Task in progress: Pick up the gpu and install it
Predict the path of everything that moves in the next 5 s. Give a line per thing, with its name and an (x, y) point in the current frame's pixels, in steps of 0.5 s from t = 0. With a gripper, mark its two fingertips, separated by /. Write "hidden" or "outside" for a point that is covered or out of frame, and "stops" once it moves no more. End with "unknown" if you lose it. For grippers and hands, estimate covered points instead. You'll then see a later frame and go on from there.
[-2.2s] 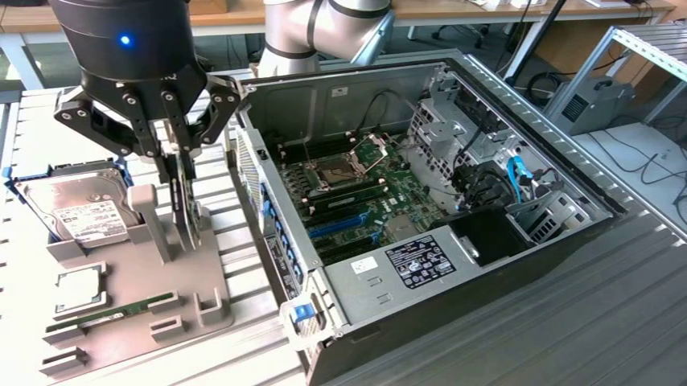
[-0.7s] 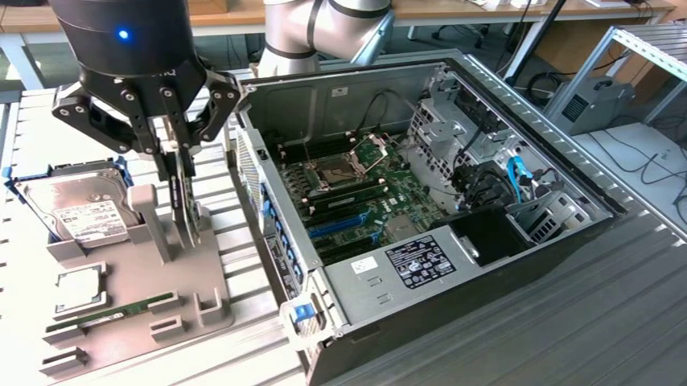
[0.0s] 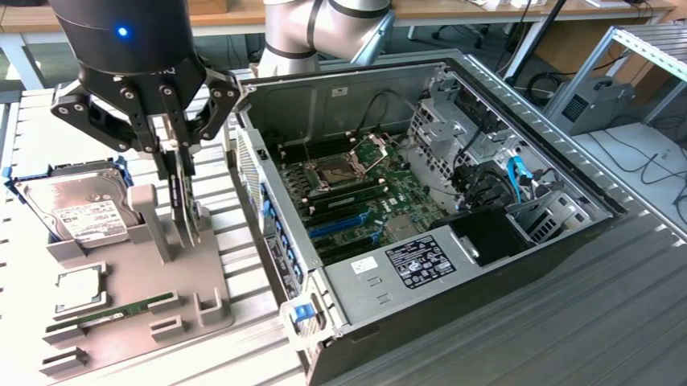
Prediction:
graphics card: (181, 189) (181, 187) (180, 186) (180, 185) (180, 185) (180, 184) (179, 181) (178, 176) (176, 172) (197, 166) (212, 162)
gripper: (189, 171)/(171, 174) (189, 170)/(170, 173) (188, 169)/(170, 172) (188, 168)/(170, 171) (188, 168)/(170, 171) (188, 166)/(169, 170) (188, 165)/(169, 168) (186, 159)/(167, 162) (185, 154)/(165, 157) (208, 150)/(190, 153) (219, 147)/(201, 150)

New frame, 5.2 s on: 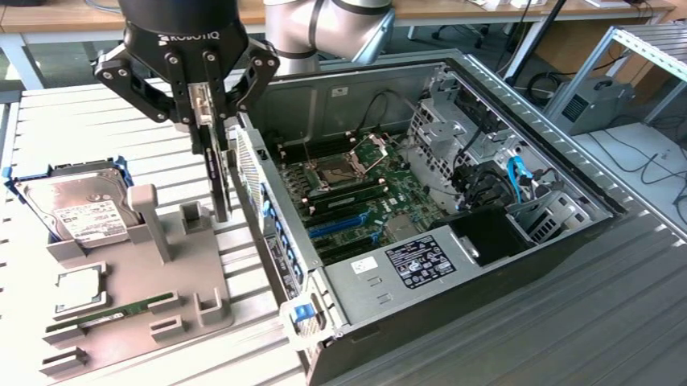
graphics card: (215, 161) (220, 159) (224, 158) (228, 158) (231, 157) (234, 156) (238, 155) (241, 154) (245, 153) (249, 152) (254, 151)
gripper: (222, 146)/(204, 149) (227, 145)/(210, 147) (231, 144)/(214, 146) (235, 143)/(217, 146) (239, 143)/(221, 145) (241, 142)/(224, 145) (244, 142)/(226, 144) (246, 141)/(229, 144) (248, 141)/(231, 143) (252, 140)/(236, 142) (258, 138)/(242, 140)

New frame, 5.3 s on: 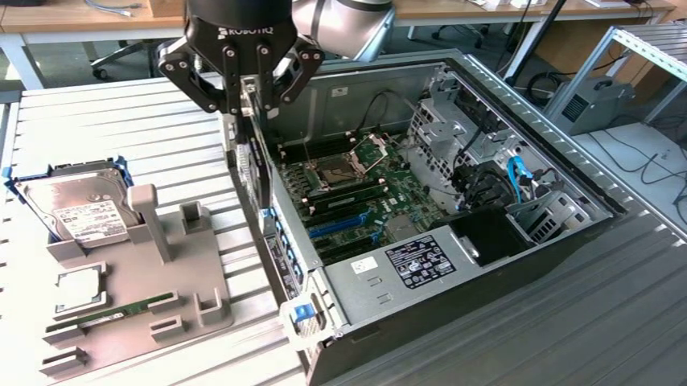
graphics card: (258, 150) (264, 148) (270, 146) (276, 145) (281, 145) (285, 145) (288, 144) (292, 144) (294, 144) (297, 144) (300, 144)
gripper: (262, 136)/(245, 139) (267, 134)/(251, 136) (273, 132)/(257, 134) (279, 131)/(263, 133) (283, 130)/(268, 132) (287, 129)/(271, 132) (290, 129)/(274, 131) (293, 128)/(278, 130) (297, 128)/(281, 130) (300, 127)/(285, 129) (303, 126)/(288, 129)

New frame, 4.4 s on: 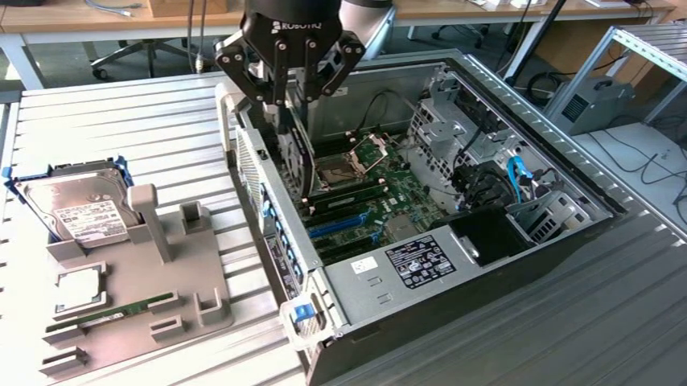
graphics card: (296, 144) (300, 144) (303, 144) (305, 145) (307, 147) (309, 150) (310, 154) (311, 158) (312, 162) (313, 166) (314, 170)
gripper: (299, 127)/(284, 129) (303, 126)/(288, 129) (305, 126)/(290, 128) (308, 126)/(293, 128) (310, 128)/(295, 130) (311, 131)/(296, 134) (312, 135)/(297, 138) (312, 139)/(298, 141) (313, 142)/(299, 145) (314, 145)/(300, 148) (315, 149)/(301, 151)

